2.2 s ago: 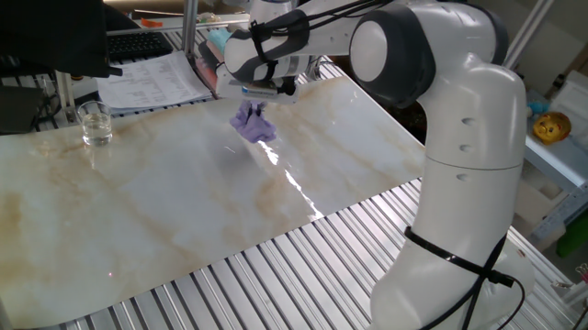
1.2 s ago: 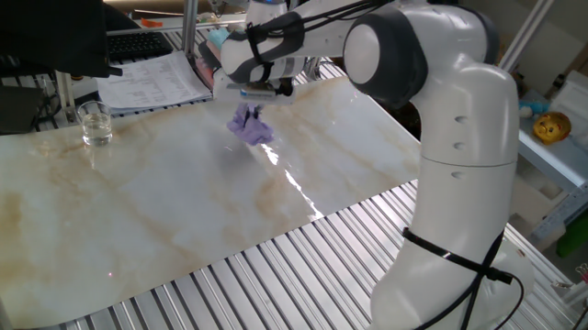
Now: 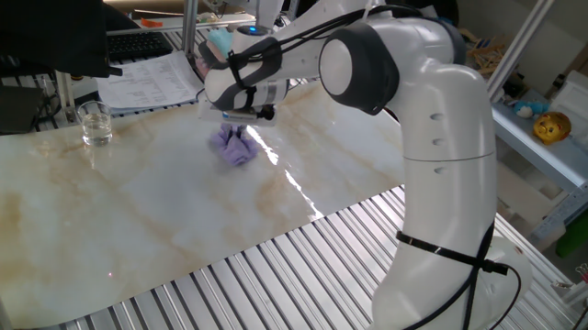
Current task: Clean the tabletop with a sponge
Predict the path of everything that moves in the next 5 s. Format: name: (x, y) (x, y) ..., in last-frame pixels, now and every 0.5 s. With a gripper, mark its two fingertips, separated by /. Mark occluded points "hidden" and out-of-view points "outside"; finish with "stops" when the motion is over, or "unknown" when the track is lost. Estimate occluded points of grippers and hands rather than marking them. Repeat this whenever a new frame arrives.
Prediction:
purple cloth: (235, 145) (228, 147) (222, 150) (219, 152) (218, 154) (216, 155) (221, 150) (226, 146) (231, 142) (229, 147) (225, 151)
gripper: (232, 146)/(230, 145) (227, 147)/(225, 147) (221, 151)/(218, 150) (215, 154)/(213, 154) (215, 155)/(212, 154) (215, 154)/(212, 154) (215, 152)/(212, 152) (229, 143)/(226, 143) (230, 145)/(227, 145) (230, 148)/(228, 148) (223, 152)/(221, 151)

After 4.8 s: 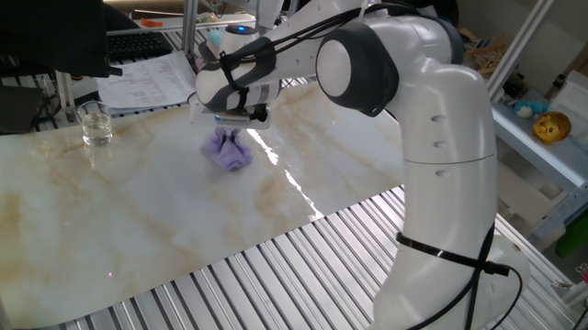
purple cloth: (228, 149) (221, 154) (221, 156) (238, 150) (250, 148) (254, 155) (239, 158) (218, 154) (213, 147) (213, 139) (220, 138)
gripper: (228, 150)/(226, 150) (219, 155)/(217, 155) (222, 154)/(219, 154) (235, 150)/(232, 150) (254, 150)/(251, 150) (252, 155)/(250, 155) (235, 157)/(232, 157) (220, 155)/(217, 155) (210, 142)/(207, 142) (212, 140)/(209, 140) (228, 138)/(226, 138)

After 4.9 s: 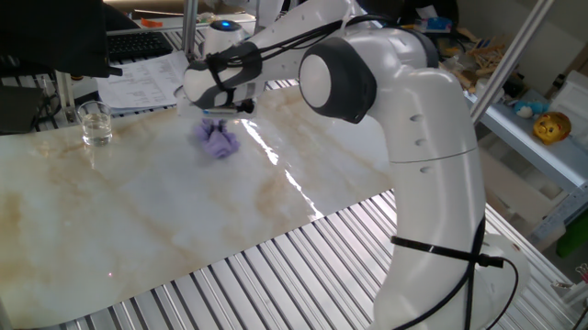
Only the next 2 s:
purple cloth: (216, 138) (237, 137) (251, 135) (237, 141) (224, 148)
gripper: (219, 139)/(217, 139) (237, 138)/(235, 138) (251, 134)/(249, 135) (242, 139)/(240, 139) (226, 146)/(224, 146)

